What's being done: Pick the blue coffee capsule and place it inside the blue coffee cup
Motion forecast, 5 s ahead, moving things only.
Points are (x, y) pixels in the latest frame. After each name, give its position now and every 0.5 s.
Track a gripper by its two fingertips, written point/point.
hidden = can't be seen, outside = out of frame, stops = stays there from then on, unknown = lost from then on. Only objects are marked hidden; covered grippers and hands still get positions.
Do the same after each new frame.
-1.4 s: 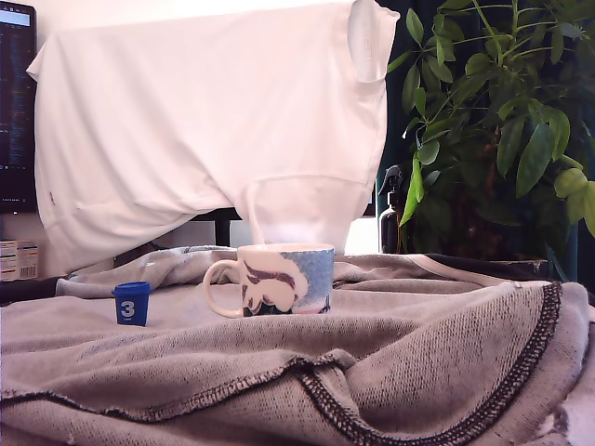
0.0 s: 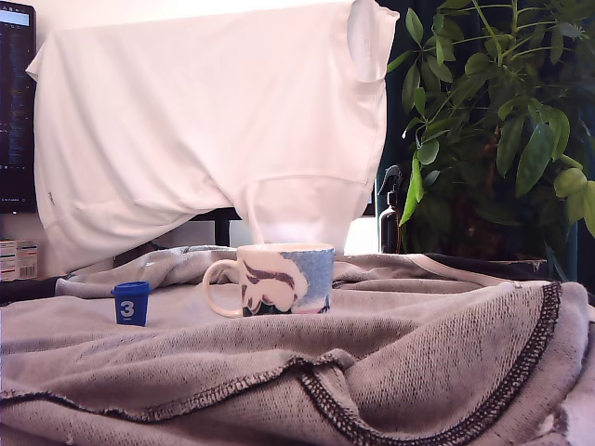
gripper: outside (72, 249)/(96, 248) (86, 278)/(136, 280) (107, 292)/(154, 292) (125, 309)/(167, 306) (131, 311)/(151, 311) (193, 232)/(204, 224) (277, 195)/(287, 184) (287, 223)/(305, 213) (262, 206)/(298, 187) (112, 112)/(142, 100)

